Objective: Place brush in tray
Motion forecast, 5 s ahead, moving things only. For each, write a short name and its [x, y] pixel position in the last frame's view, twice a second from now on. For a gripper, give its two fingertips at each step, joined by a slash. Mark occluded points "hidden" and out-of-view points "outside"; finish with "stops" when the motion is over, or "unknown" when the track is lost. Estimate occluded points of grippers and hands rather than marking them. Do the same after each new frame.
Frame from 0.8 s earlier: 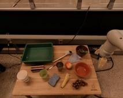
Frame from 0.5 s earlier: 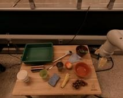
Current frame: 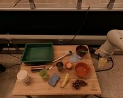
robot's right gripper: [98, 68]/[94, 56] [98, 68]/[94, 56] [98, 68]/[94, 56] [98, 68]/[94, 56] [98, 68]/[94, 56] [88, 64]/[83, 52] [74, 61]/[70, 50] [70, 59]/[66, 49] [69, 60]/[65, 51] [68, 60]/[64, 51] [68, 60]/[65, 51]

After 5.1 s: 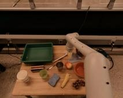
white long-handled brush: [64, 56] [64, 57] [64, 57] [64, 53] [65, 48] [64, 45] [58, 46] [52, 46] [47, 47] [41, 49] [38, 48]
robot's right gripper: [68, 60]/[65, 51] [67, 57]/[65, 53] [66, 56]/[66, 55] [67, 53]/[67, 53] [67, 47]/[67, 47] [69, 41]/[69, 40] [65, 38]/[65, 37] [57, 42]/[57, 42] [51, 44]/[50, 44] [47, 46]/[46, 45] [45, 49]/[42, 42]

